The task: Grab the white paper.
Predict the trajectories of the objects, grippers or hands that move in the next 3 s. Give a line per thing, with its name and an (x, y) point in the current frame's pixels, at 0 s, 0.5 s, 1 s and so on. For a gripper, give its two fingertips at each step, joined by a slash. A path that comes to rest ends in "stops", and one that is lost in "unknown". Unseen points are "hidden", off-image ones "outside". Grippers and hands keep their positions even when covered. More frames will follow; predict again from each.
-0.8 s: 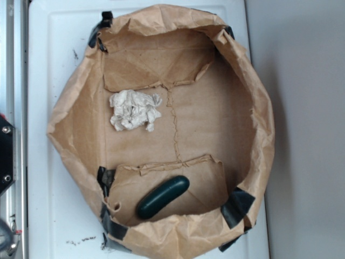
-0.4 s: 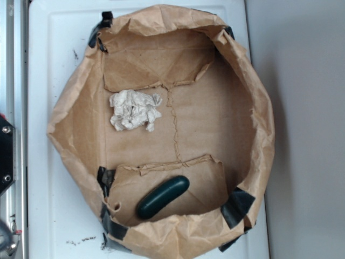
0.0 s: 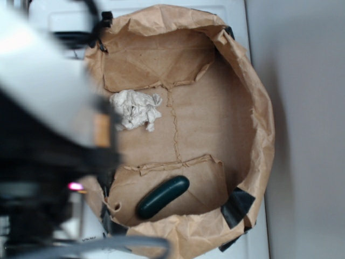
black robot gripper: (51, 105)/(46, 186) (111, 83)/(98, 155) (132, 76)/(122, 137) (139, 87)/(132, 135) (140, 102)/(137, 127) (139, 105)/(136, 121) (137, 101)/(132, 117)

